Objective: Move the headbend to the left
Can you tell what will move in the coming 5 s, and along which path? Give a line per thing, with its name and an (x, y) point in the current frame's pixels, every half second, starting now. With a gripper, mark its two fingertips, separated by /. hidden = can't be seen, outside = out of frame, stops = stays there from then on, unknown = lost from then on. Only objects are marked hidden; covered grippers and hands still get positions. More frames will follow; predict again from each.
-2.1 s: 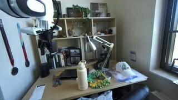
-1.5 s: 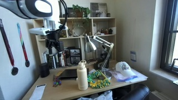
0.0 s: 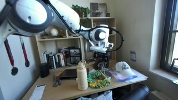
gripper: (105, 65)/(97, 63) (109, 71)/(100, 68) (109, 71)/(100, 68) (107, 77)/(99, 73) (109, 82)/(101, 78) (109, 85)/(102, 81) (110, 85)/(102, 82) (109, 85)/(104, 83) (107, 84)/(106, 84) (108, 84)/(107, 83) (109, 81)/(108, 80)

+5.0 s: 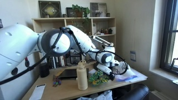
green and yellow floral headband: (99, 77) (99, 77) (98, 78) (96, 79) (95, 80) (94, 80) (94, 80) (95, 78) (91, 77) (83, 75) (75, 72)
cream water bottle: (82, 76) (82, 76) (82, 76) (82, 76) (82, 77) (77, 91) hidden hidden hidden hidden hidden
silver desk lamp: (102, 57) (102, 57) (103, 57) (105, 58) stops
clear zip bag: (122, 75) (124, 76) (126, 76) (127, 77) stops
white paper sheets: (133, 76) (134, 76) (135, 76) (137, 77) stops
gripper: (109, 81)/(108, 80) (107, 79)/(107, 78) (107, 81)/(106, 80) (102, 83)/(101, 83) (99, 84)/(99, 83) (98, 83)/(98, 83) (98, 82)/(97, 82) (98, 76)/(97, 76) (96, 71)/(95, 70) (91, 68)/(90, 67) (78, 67)/(77, 66)

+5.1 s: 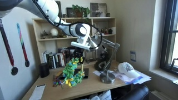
green and yellow floral headband: (74, 72) (66, 74) (59, 77) (55, 79) (56, 80) (57, 79) (56, 81) (55, 83) stops
gripper: (76, 66)/(75, 66) (63, 67)/(62, 67) (58, 71)/(57, 71) (57, 73)/(56, 73) (61, 74)/(56, 73) (65, 72)/(57, 71) (68, 68)/(60, 67) (72, 66)/(64, 64) (79, 63)/(70, 63) (81, 62)/(71, 62) (80, 64)/(70, 62)

